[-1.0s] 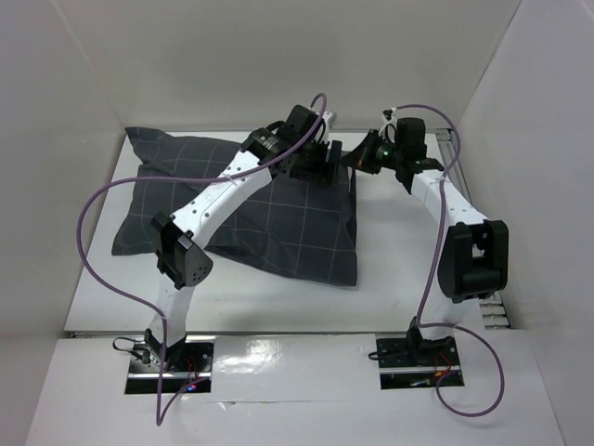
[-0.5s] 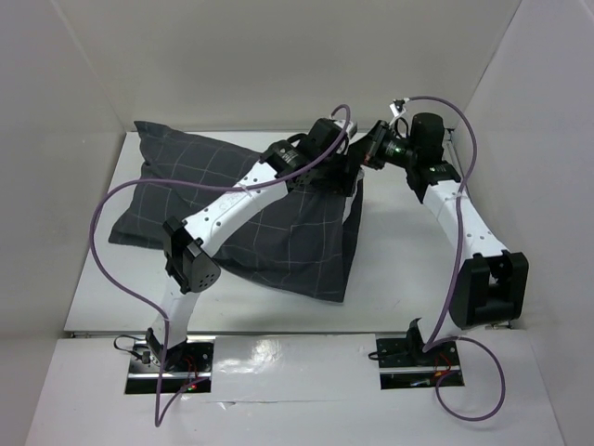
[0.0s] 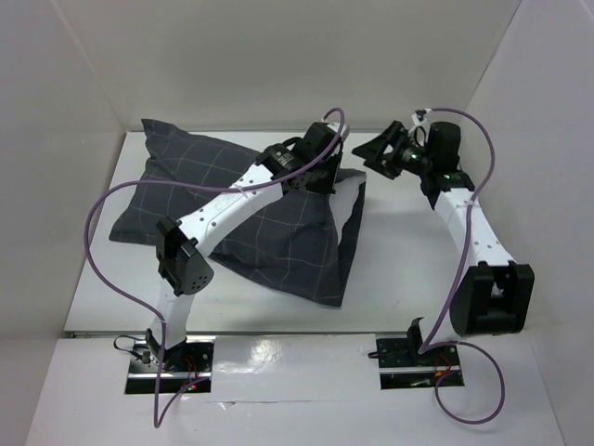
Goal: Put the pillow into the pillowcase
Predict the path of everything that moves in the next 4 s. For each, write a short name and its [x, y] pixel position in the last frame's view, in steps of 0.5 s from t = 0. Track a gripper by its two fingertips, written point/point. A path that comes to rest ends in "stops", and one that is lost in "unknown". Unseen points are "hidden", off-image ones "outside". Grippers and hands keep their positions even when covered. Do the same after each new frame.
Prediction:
dark grey checked pillowcase: [246, 213] [246, 212] [251, 202] [250, 195] [248, 195] [250, 195] [256, 194] [274, 191] [277, 191]
robot's left gripper: [332, 188]/[332, 188] [334, 181]/[334, 181] [351, 170]/[351, 170] [366, 165]/[366, 165] [328, 144]/[351, 145] [169, 162]/[194, 148] [176, 193]/[184, 187] [210, 200]/[210, 200] [169, 171]/[197, 159]
robot's right gripper: [354, 150]/[365, 162] [348, 215]/[360, 228] [320, 197]/[320, 197] [297, 203]/[297, 203] [338, 194]/[350, 209] [377, 176]/[401, 191] [310, 223]/[314, 223] [355, 193]/[355, 193] [388, 153]/[420, 163]

